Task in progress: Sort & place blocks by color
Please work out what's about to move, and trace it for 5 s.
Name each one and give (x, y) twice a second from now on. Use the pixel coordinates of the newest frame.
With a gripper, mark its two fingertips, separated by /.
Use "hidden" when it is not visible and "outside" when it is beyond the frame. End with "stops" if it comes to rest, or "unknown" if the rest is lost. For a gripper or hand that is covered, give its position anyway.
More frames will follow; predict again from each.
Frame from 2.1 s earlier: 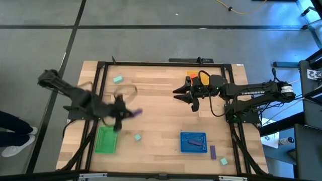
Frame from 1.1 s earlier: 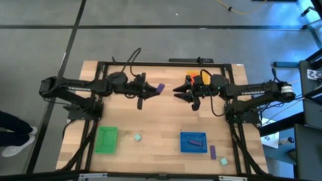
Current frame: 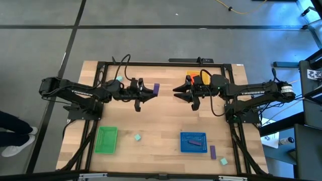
purple rectangular block: (156, 89) (156, 89) (156, 89) (156, 90) (156, 90) (156, 90) (166, 94) (179, 96) (188, 106) (191, 128) (192, 143)
robot's left gripper: (158, 93)/(157, 94) (158, 92)/(157, 93) (158, 92)/(158, 94) (158, 93)/(158, 94) (158, 92)/(158, 94) (158, 91)/(158, 96) (150, 87)/(150, 93) (135, 81)/(135, 87) stops
robot's right gripper: (174, 95)/(173, 90) (169, 95)/(168, 88) (157, 93)/(157, 85) (154, 90)/(154, 86) (154, 89)/(154, 87) (154, 90)/(154, 88) (161, 92)/(161, 91) (182, 97)/(182, 96) (185, 99)/(184, 97) (191, 140)/(190, 139) (190, 144)/(190, 142)

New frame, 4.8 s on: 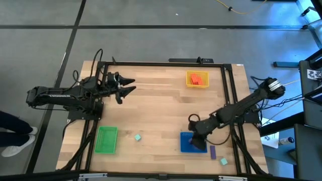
purple rectangular block: (193, 142) (192, 144) (192, 146) hidden (192, 148) stops
robot's left gripper: (135, 80)/(136, 87) (135, 80)/(136, 87) (135, 80)/(136, 87) (135, 80)/(136, 87) (135, 80)/(136, 86) (135, 80)/(136, 86) (139, 88)/(139, 93) (141, 93)/(141, 93) stops
robot's right gripper: (191, 144)/(191, 142) (191, 144)/(191, 142) (190, 144)/(191, 141) (191, 145)/(191, 142) (193, 148)/(193, 145) (192, 122)/(192, 119) (189, 96)/(189, 93) (187, 92)/(187, 89) (187, 95)/(188, 89) (206, 122)/(209, 119) (217, 150)/(225, 148)

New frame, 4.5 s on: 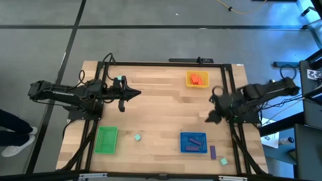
purple rectangular block: (213, 152) (213, 152) (213, 152) (213, 152) hidden hidden (218, 153) (214, 148) (179, 118) (169, 97) (168, 92)
robot's left gripper: (141, 92)/(141, 92) (141, 92)/(141, 92) (141, 92)/(141, 92) (141, 92)/(141, 92) (141, 92)/(141, 92) (141, 92)/(141, 92) (141, 92)/(141, 92) (141, 92)/(141, 92) (142, 93)/(142, 93) (152, 95)/(152, 95) (152, 94)/(152, 94)
robot's right gripper: (206, 122)/(209, 119) (217, 150)/(225, 148) (212, 159)/(220, 155) (209, 160)/(216, 156) (210, 158)/(217, 155) (213, 157)/(216, 156) (221, 159)/(224, 157) (218, 159)/(219, 156) (178, 122)/(178, 119) (168, 101)/(168, 98) (167, 96)/(167, 93)

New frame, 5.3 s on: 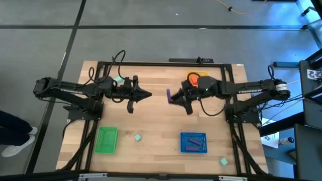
purple rectangular block: (169, 96) (191, 133) hidden hidden hidden (194, 143) stops
robot's right gripper: (169, 103)/(169, 100) (198, 145)/(198, 142) (199, 149)/(200, 146) (198, 148)/(199, 145) (198, 151)/(200, 145) (199, 151)/(200, 146) (201, 151)/(201, 145) (174, 121)/(175, 115) (162, 93)/(162, 87) (161, 92)/(162, 88) (162, 97)/(161, 97)

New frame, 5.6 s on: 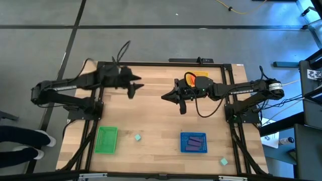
teal rectangular block: hidden (118, 79) (118, 79) (118, 79) (118, 80) (121, 81) (132, 88) (142, 94) (151, 100) (150, 105) (144, 113)
robot's left gripper: (142, 79)/(144, 85) (121, 77)/(125, 82) (116, 76)/(121, 82) (116, 78)/(120, 84) (118, 79)/(120, 83) (122, 80)/(124, 82) (138, 72)/(139, 74) (151, 83)/(152, 87) (153, 98)/(153, 102) (153, 101)/(153, 106) (148, 113)/(147, 117)
robot's right gripper: (162, 98)/(162, 98) (163, 107)/(163, 107) (163, 110)/(163, 110) (163, 109)/(163, 109) (164, 115)/(164, 115) (168, 121)/(168, 121) (172, 120)/(172, 120) (174, 124)/(174, 124) (172, 121)/(172, 121) (170, 111)/(170, 110) (170, 114)/(170, 113)

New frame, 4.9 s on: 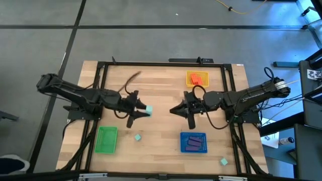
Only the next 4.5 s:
teal rectangular block: (148, 111) (126, 122) hidden hidden hidden hidden hidden hidden (107, 136) (107, 136)
robot's left gripper: (151, 110)/(151, 114) (128, 123)/(127, 127) (108, 128)/(107, 133) (106, 133)/(105, 137) (107, 134)/(106, 138) (108, 133)/(106, 138) (105, 134)/(103, 142) (113, 126)/(111, 135) (138, 97)/(139, 106) (144, 99)/(143, 107)

